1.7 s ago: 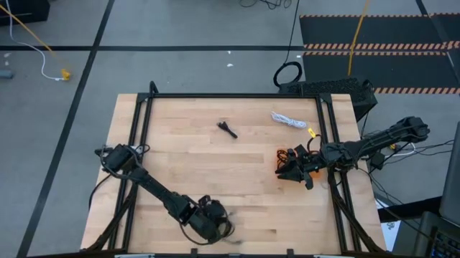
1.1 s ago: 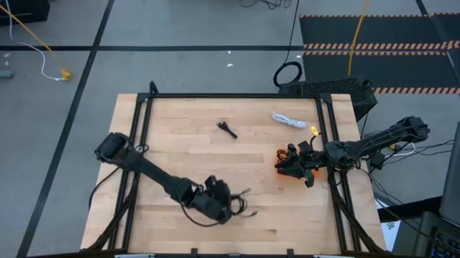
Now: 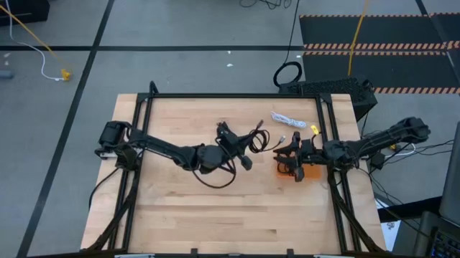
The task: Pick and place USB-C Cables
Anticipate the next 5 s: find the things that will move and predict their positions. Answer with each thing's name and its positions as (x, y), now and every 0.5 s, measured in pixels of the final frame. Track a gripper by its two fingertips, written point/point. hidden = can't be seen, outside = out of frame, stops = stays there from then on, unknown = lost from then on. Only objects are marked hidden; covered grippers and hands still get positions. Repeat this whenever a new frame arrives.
coiled black cable: (259, 140) (262, 140) (265, 139) (266, 136) (268, 133) (273, 131) (277, 129) (284, 152) (287, 161) (290, 157) (290, 155)
robot's left gripper: (253, 135)/(253, 135) (258, 135)/(258, 135) (259, 133)/(259, 133) (260, 130)/(260, 130) (260, 129)/(260, 129) (259, 129)/(260, 130) (257, 129)/(261, 135) (242, 125)/(247, 131) (233, 120)/(238, 125) (233, 119)/(237, 125) (228, 119)/(232, 124)
robot's right gripper: (275, 156)/(275, 151) (276, 159)/(275, 153) (278, 145)/(277, 140) (273, 149)/(272, 141) (261, 147)/(261, 138) (260, 143)/(260, 142) (270, 136)/(270, 136) (283, 158)/(283, 157) (294, 175)/(294, 175) (300, 171)/(301, 169) (296, 170)/(298, 166)

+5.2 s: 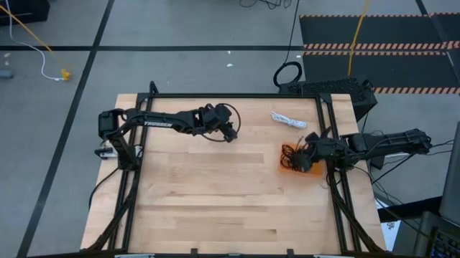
coiled black cable: (290, 154) (290, 147) (295, 146) stops
orange plastic bin: (301, 160) (302, 150) stops
robot's left gripper: (227, 118)/(232, 123) (228, 119)/(233, 124) (229, 123)/(233, 129) (228, 124)/(232, 130) (229, 126)/(233, 131) (229, 126)/(233, 131) (231, 125)/(235, 131) (227, 127)/(230, 133) (221, 123)/(223, 129) (221, 122)/(222, 129) (218, 124)/(220, 130)
robot's right gripper: (292, 156)/(295, 154) (299, 158)/(301, 156) (300, 159)/(301, 157) (297, 153)/(297, 152) (297, 154)/(297, 154) (306, 153)/(306, 152) (308, 157)/(311, 152) (304, 146)/(307, 141) (290, 140)/(293, 134) stops

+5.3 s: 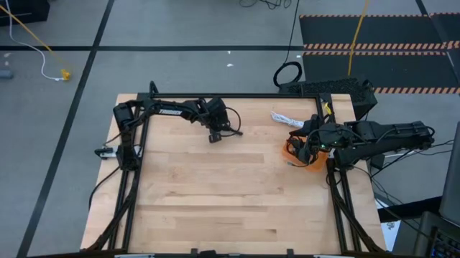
small bundled black cable: (230, 129) (231, 125) (251, 132) (267, 140) (270, 145) (271, 145) (271, 144) (277, 144) (290, 143) (303, 143) hidden
robot's left gripper: (221, 127)/(221, 130) (221, 128)/(221, 128) (238, 134)/(238, 134) (257, 148)/(257, 148) (260, 152)/(260, 153) (260, 154)/(260, 154) (260, 153)/(261, 154) (260, 148)/(260, 151) (257, 142)/(258, 149) (255, 139)/(256, 146) (255, 139)/(256, 146)
robot's right gripper: (288, 139)/(290, 133) (286, 140)/(289, 134) (274, 144)/(276, 138) (274, 142)/(275, 136) (279, 145)/(279, 138) (281, 144)/(280, 136) (279, 140)/(279, 139) (282, 134)/(282, 134) (279, 134)/(279, 134) (298, 133)/(298, 132) (308, 145)/(308, 145)

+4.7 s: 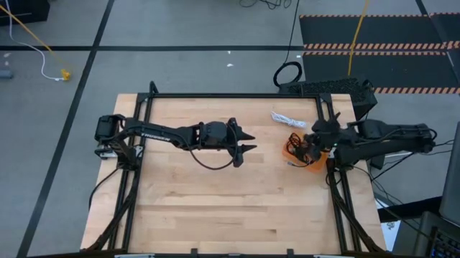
coiled black cable: (296, 148) (296, 148) (296, 150) (296, 150) (297, 150) (297, 151) (298, 151) (297, 154) (296, 159) stops
small bundled black cable: (308, 146) hidden hidden hidden (314, 160) (314, 160) (313, 160) (313, 161) stops
orange plastic bin: (305, 150) (305, 150) (305, 153) (306, 153) (306, 153) (307, 154) (307, 154) (306, 156) (305, 159) stops
robot's right gripper: (306, 137)/(306, 137) (308, 147)/(308, 146) (304, 153)/(306, 151) (297, 162)/(299, 156) (296, 155)/(299, 150) (296, 127)/(300, 122) (297, 125)/(301, 121) (294, 131)/(298, 127) (287, 141)/(291, 137) (272, 124)/(276, 120) (280, 117)/(283, 115)

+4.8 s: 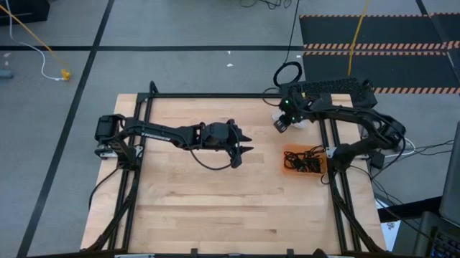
bundled white cable: (289, 120) (288, 119) (288, 118) (286, 123) (281, 135) (290, 152) (307, 157) stops
robot's left gripper: (251, 140)/(253, 147) (251, 139)/(253, 146) (250, 140)/(252, 147) (250, 140)/(252, 147) (250, 140)/(252, 147) (250, 140)/(252, 147) (250, 140)/(252, 147) (250, 140)/(252, 147) (250, 140)/(252, 147) (245, 137)/(247, 144) (242, 134)/(244, 141)
robot's right gripper: (278, 117)/(282, 115) (278, 121)/(281, 118) (280, 119)/(280, 119) (275, 111)/(275, 111) (274, 128)/(274, 128) (284, 150)/(284, 150) (301, 157)/(301, 157) (301, 155)/(301, 153) (300, 157)/(302, 152) (304, 157)/(307, 152) (303, 153)/(306, 148)

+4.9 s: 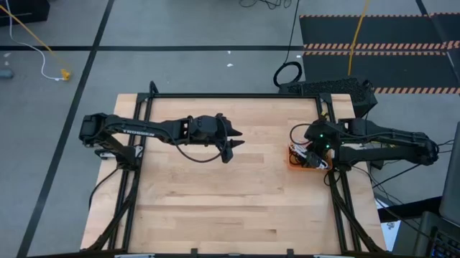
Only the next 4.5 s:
robot's left gripper: (242, 134)/(244, 141) (230, 129)/(233, 136) (197, 124)/(201, 131) (170, 125)/(175, 130) (167, 139)/(172, 143) (179, 153)/(182, 157) (182, 155)/(184, 160) stops
robot's right gripper: (303, 152)/(306, 148) (296, 149)/(297, 143) (283, 139)/(284, 133) (280, 145)/(280, 140) stops

